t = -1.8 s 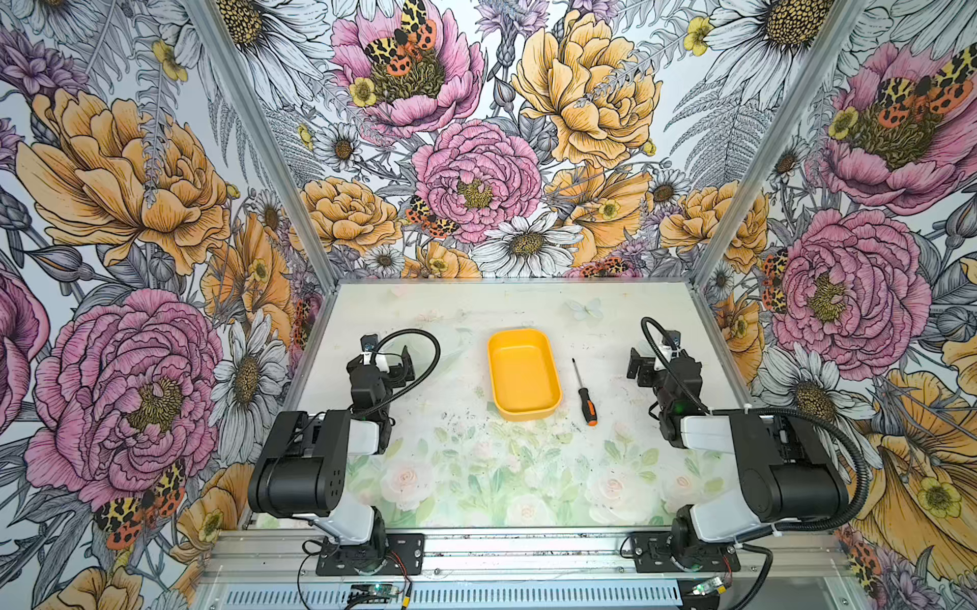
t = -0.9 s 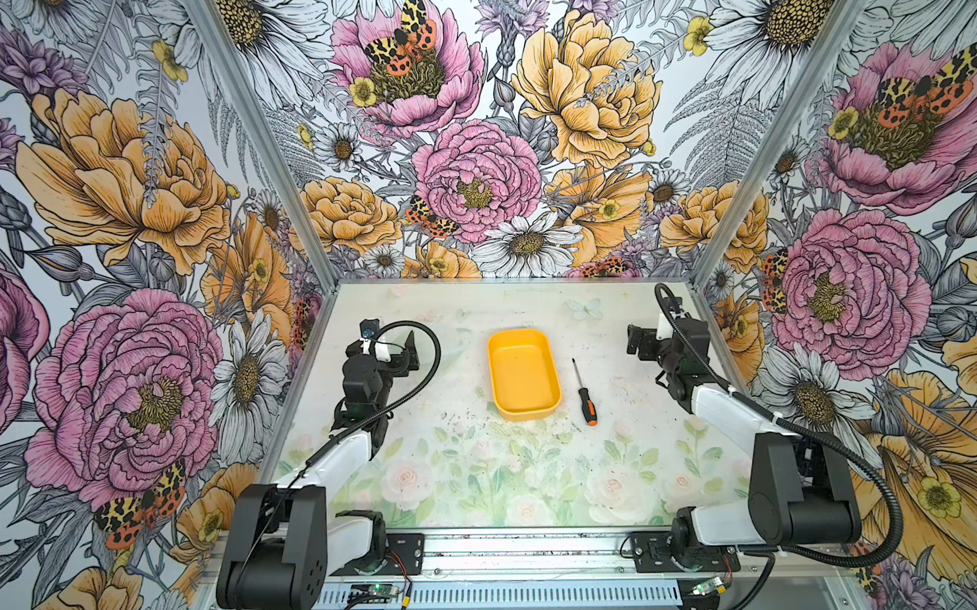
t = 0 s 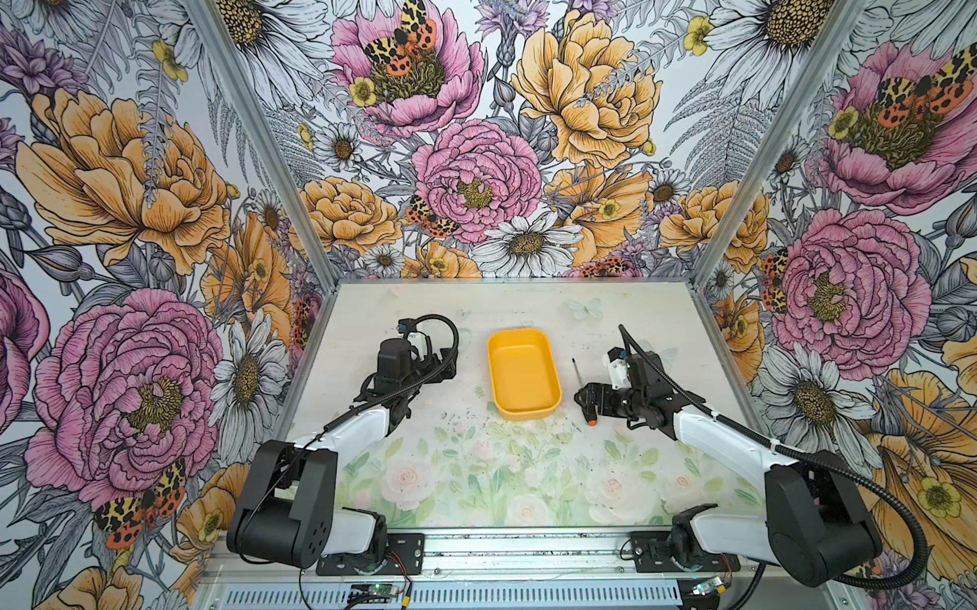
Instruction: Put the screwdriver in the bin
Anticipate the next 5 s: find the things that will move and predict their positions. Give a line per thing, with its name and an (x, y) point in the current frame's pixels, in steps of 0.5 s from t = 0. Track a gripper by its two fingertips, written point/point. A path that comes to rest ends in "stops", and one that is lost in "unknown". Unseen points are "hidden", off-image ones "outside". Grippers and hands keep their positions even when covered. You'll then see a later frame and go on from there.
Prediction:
black and orange screwdriver: (585, 396) (585, 396) (585, 396) (585, 396) (584, 382) (576, 346) (546, 346) (527, 363) (521, 370) stops
right gripper: (576, 401)/(589, 386) (576, 407)/(585, 389) (579, 410)/(582, 392) (583, 410)/(583, 392) (581, 396)/(583, 379) (569, 364)/(574, 347) (540, 362)/(544, 346) (522, 378)/(525, 361) (517, 386)/(519, 369) stops

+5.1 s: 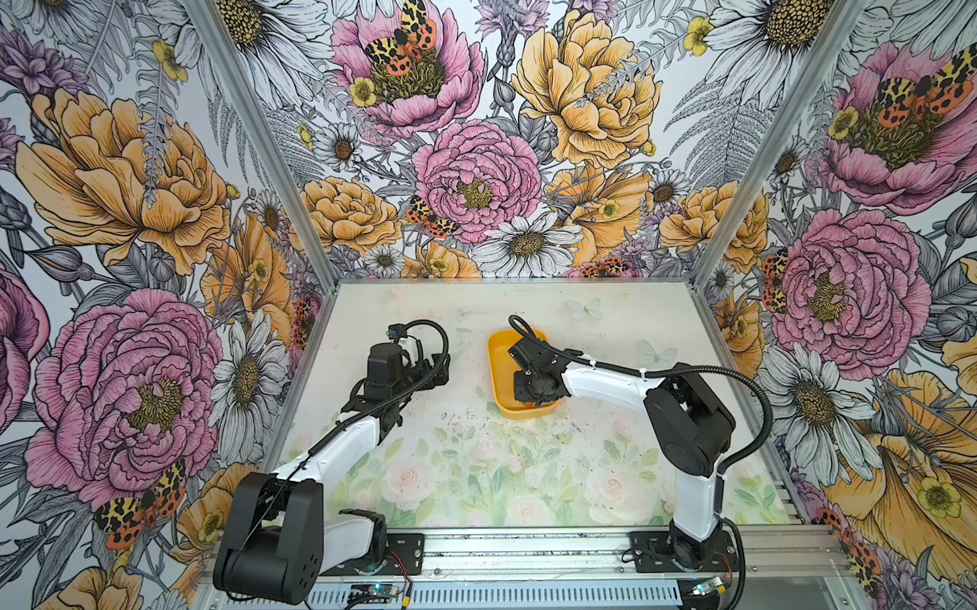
left gripper: (447, 354)/(423, 355) (447, 354)/(423, 355) (446, 354)/(422, 355) (435, 339)/(408, 339) (419, 342)/(390, 343) (412, 346)/(383, 348) stops
right gripper: (516, 393)/(516, 375) (516, 398)/(516, 375) (516, 382)/(519, 363) (567, 353)/(580, 339) (623, 349)/(642, 343) (640, 352)/(663, 351) (640, 352)/(666, 352) (638, 350)/(666, 351) stops

